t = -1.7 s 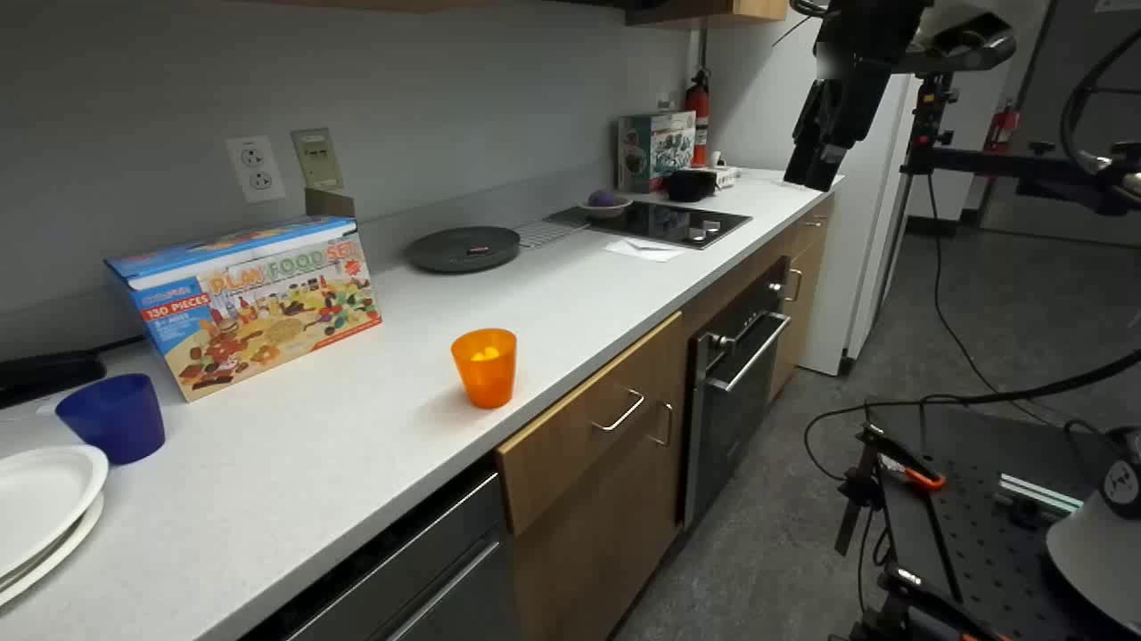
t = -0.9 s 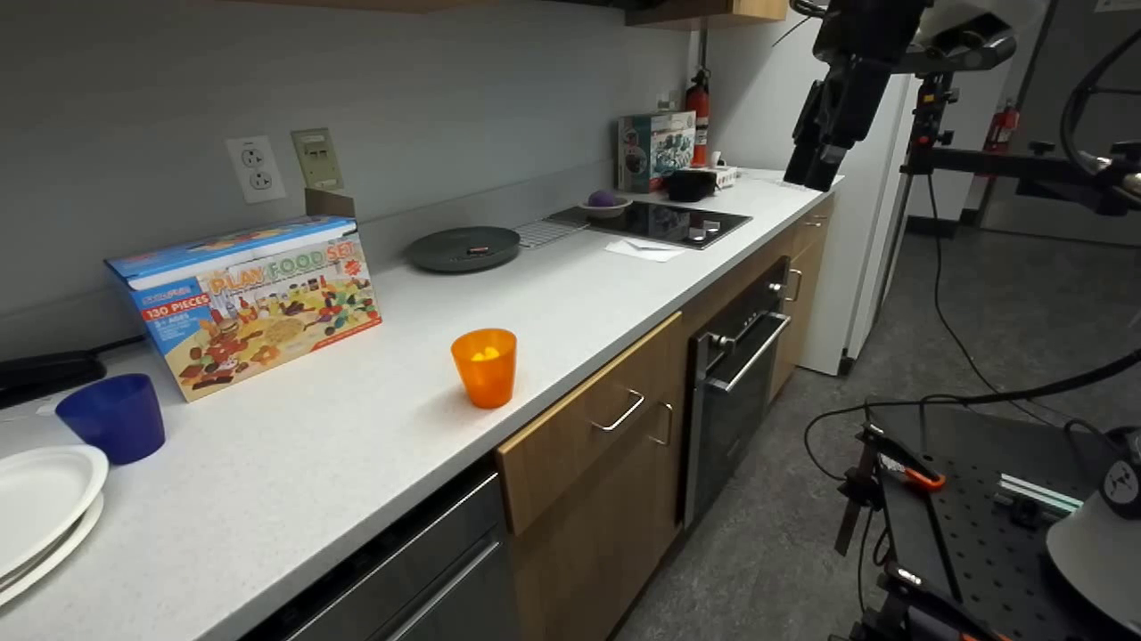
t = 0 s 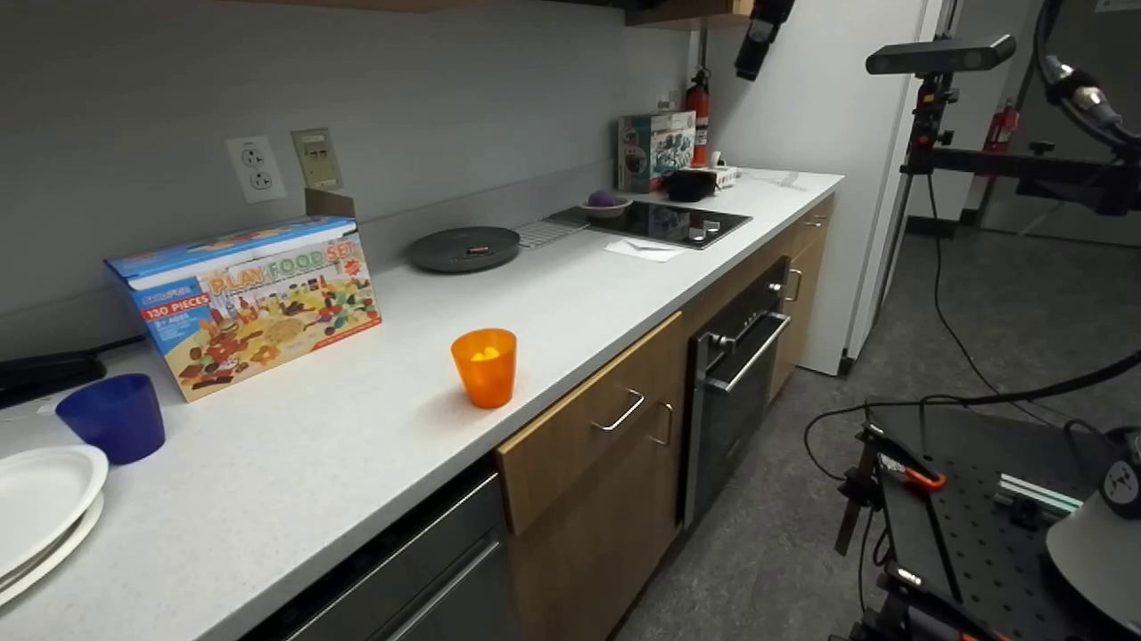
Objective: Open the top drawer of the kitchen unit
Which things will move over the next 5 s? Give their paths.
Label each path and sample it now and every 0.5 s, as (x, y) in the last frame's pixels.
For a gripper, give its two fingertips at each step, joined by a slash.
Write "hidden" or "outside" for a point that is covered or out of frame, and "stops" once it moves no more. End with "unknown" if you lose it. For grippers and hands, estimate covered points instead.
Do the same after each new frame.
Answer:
gripper: (747, 78)/(746, 73) (733, 73)/(728, 68) (740, 167)/(726, 173) (726, 271)/(698, 289) (714, 327)/(674, 344) (715, 329)/(673, 345) (727, 357)/(681, 368) (716, 390)/(667, 397) (689, 406)/(637, 403) (676, 418)/(624, 411) (674, 437)/(620, 428)

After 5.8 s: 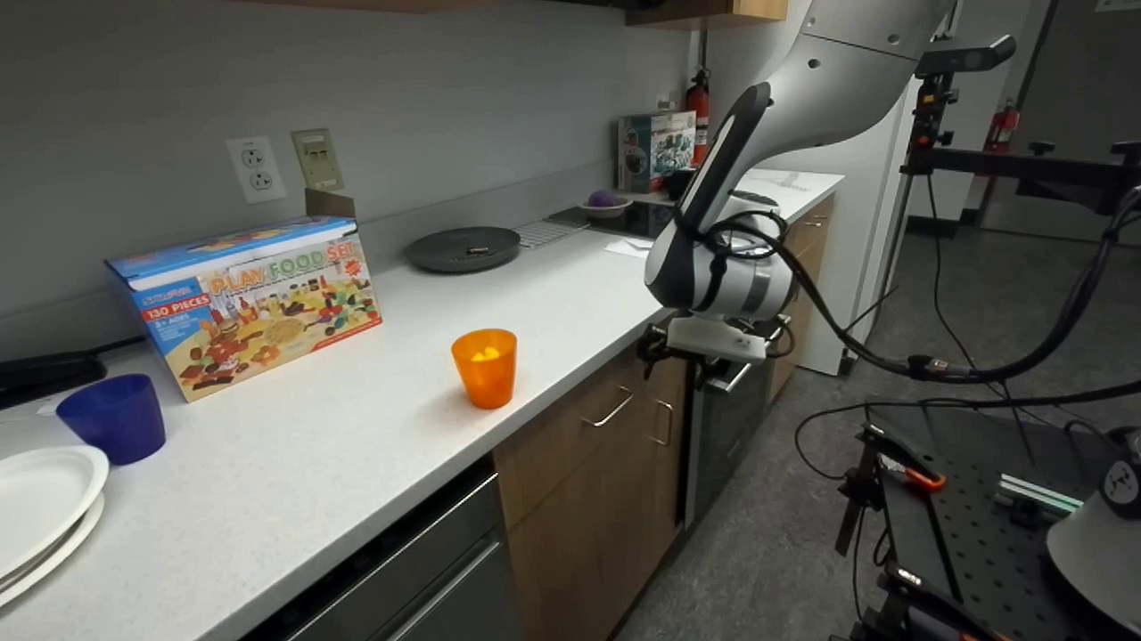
gripper: (694, 386)/(647, 376) (699, 386)/(652, 378) (696, 394)/(648, 388) (685, 415)/(634, 410) (682, 404)/(631, 396) (680, 396)/(629, 385) (678, 404)/(629, 391) (674, 413)/(625, 400) (674, 413)/(625, 400) (683, 409)/(634, 397) (695, 412)/(645, 401)

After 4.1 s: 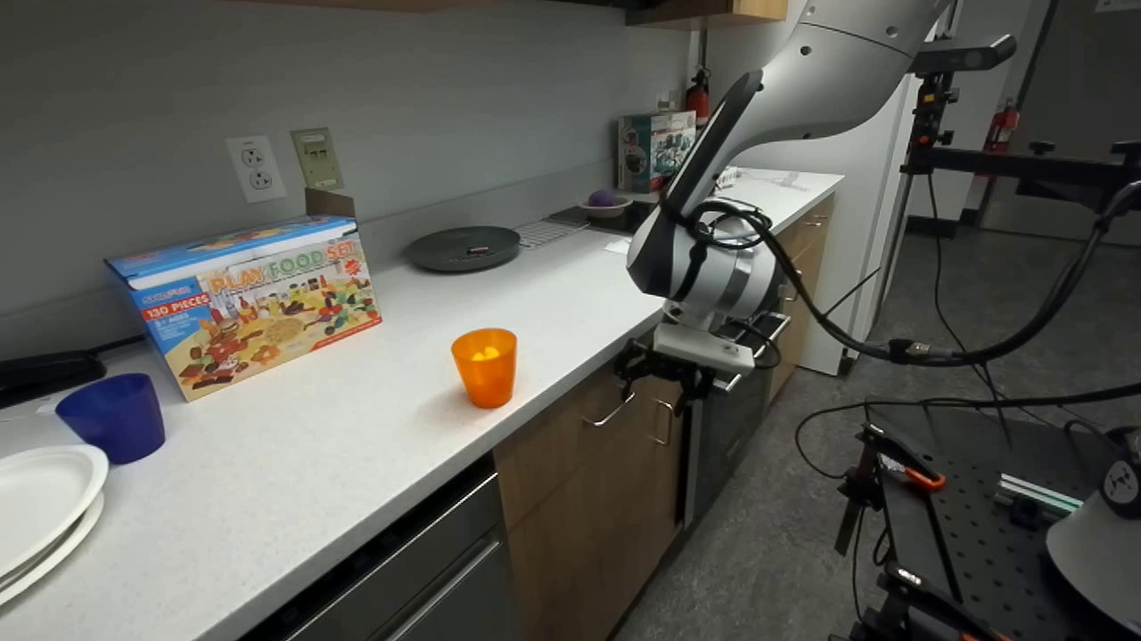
wooden drawer with metal handle: (585, 415) (591, 418) (597, 422) (612, 433) stops
gripper: (675, 412)/(626, 399) (686, 410)/(637, 398) (701, 413)/(651, 402) (746, 421)/(692, 415) (833, 425)/(778, 427) (814, 374)/(768, 387) (775, 318)/(734, 337) (736, 309)/(697, 329) (707, 327)/(670, 350) (679, 346)/(644, 371) (671, 359)/(637, 382)

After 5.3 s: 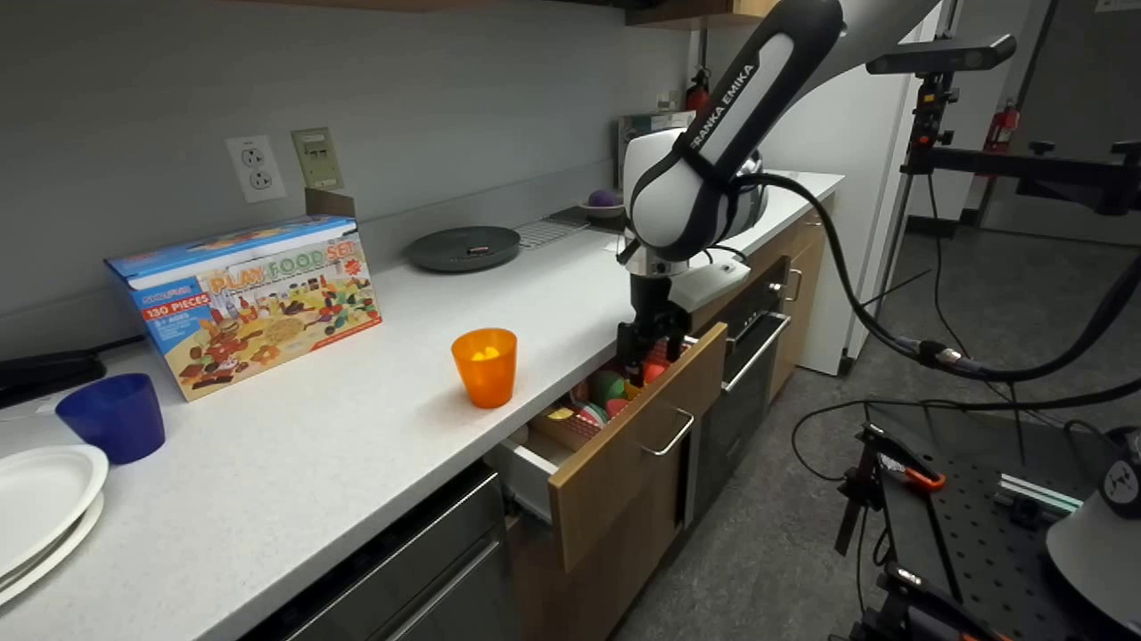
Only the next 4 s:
wooden drawer with metal handle: (619, 438) (624, 441) (644, 454) (669, 471) (684, 479) stops
red checkered basket of toy food: (601, 395) (609, 399) (645, 410) (699, 428) (726, 439) (731, 446) stops
gripper: (672, 361)/(639, 383) (681, 370)/(648, 392) (725, 381)/(692, 405) (791, 390)/(761, 418) (831, 399)/(801, 431) (818, 384)/(790, 415) (789, 349)/(760, 377) (778, 327)/(751, 353) (782, 315)/(754, 336)

